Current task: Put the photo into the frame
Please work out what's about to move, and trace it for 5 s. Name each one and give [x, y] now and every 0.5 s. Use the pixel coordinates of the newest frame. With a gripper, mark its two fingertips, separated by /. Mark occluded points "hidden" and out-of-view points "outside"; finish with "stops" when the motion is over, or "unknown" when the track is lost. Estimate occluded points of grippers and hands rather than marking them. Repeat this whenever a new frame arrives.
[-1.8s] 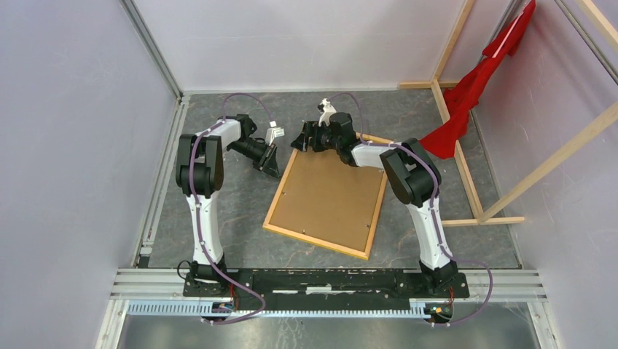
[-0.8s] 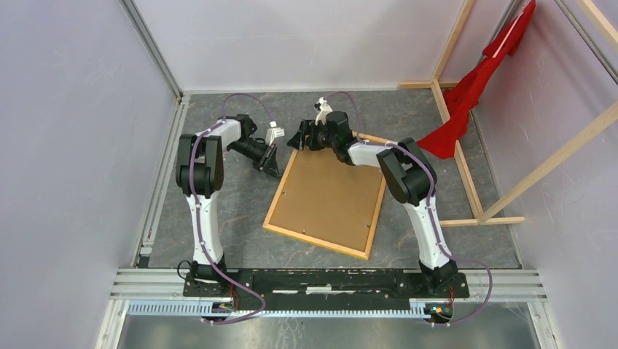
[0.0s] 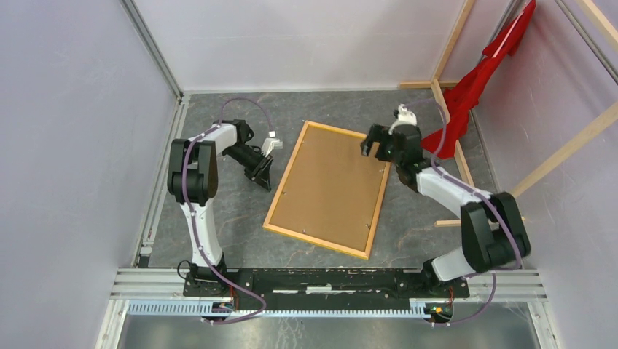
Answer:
yellow picture frame with photo: [332, 186] [330, 184] [319, 182] [308, 182] [308, 182] [309, 185] [320, 190] [328, 194] stops
robot's left gripper: [269, 188]/[271, 190] [270, 207]/[271, 210] [281, 232]/[281, 236] [280, 232]/[280, 239] [247, 136]/[252, 141] [243, 149]/[248, 152] [247, 188]/[251, 193] [253, 188]/[256, 192] [263, 189]/[265, 190] stops
robot's right gripper: [361, 145]/[384, 148] [367, 175]/[390, 180] [327, 141]/[348, 143] [325, 135]/[346, 136] [357, 181]/[379, 183] [358, 209]/[379, 213] [366, 182]/[389, 186] [355, 158]/[378, 161] [283, 167]/[302, 165] [264, 175]/[281, 173] [261, 174]/[278, 172]

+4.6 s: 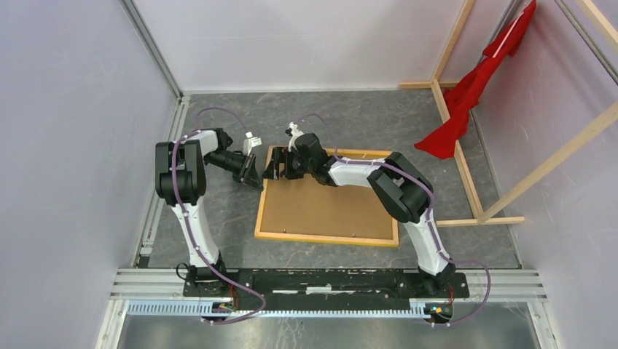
robot's left gripper: [262, 189]/[263, 189] [262, 189]/[263, 189] [262, 189]/[263, 189] [261, 189]/[262, 189] [261, 189]/[263, 189] [257, 187]/[260, 189] [248, 181]/[256, 192] [245, 193]/[253, 208] [248, 206]/[253, 230] stops
robot's right gripper: [264, 176]/[281, 174] [261, 174]/[277, 172] [258, 173]/[274, 172] [257, 173]/[272, 172] [257, 173]/[272, 171] [294, 195]/[308, 178] [319, 252]/[326, 231] [323, 240]/[326, 232] [319, 239]/[321, 232] [319, 240]/[321, 233] [303, 220]/[303, 220]

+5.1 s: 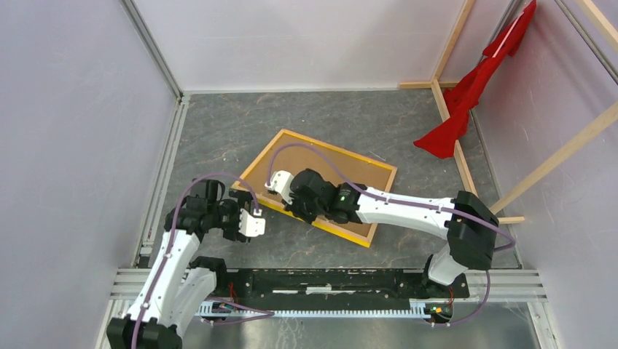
yellow picture frame with photo: [320, 183] [316, 182] [313, 183] [309, 181] [309, 179] [308, 165] [307, 140] [357, 108] [346, 119] [328, 157] [316, 176]
robot's left gripper: [252, 198]/[250, 226] [252, 181]/[251, 203] [255, 177]/[253, 192] [252, 176]/[251, 182] [252, 174]/[251, 179] [251, 162]/[251, 181] [233, 100]/[250, 129] [232, 107]/[253, 131] [234, 122]/[253, 144] [235, 148]/[252, 165] [230, 161]/[249, 175]
robot's right gripper: [296, 211]/[296, 211] [293, 210]/[293, 210] [289, 206]/[289, 206] [294, 202]/[304, 180] [304, 213]/[311, 187] [314, 194]/[316, 187] [305, 137]/[309, 131] [364, 90]/[369, 89] [367, 103]/[371, 104] [361, 165]/[365, 167] [351, 177]/[368, 180]

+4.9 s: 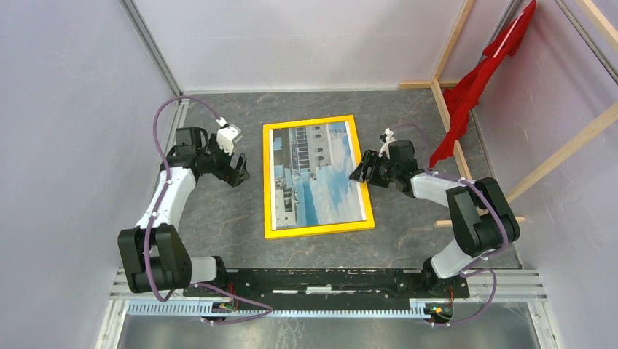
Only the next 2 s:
robot's right gripper: [351, 176]/[365, 180] [385, 162]/[412, 164] [430, 185]/[456, 192] [422, 169]/[451, 174] [421, 170]/[450, 173]

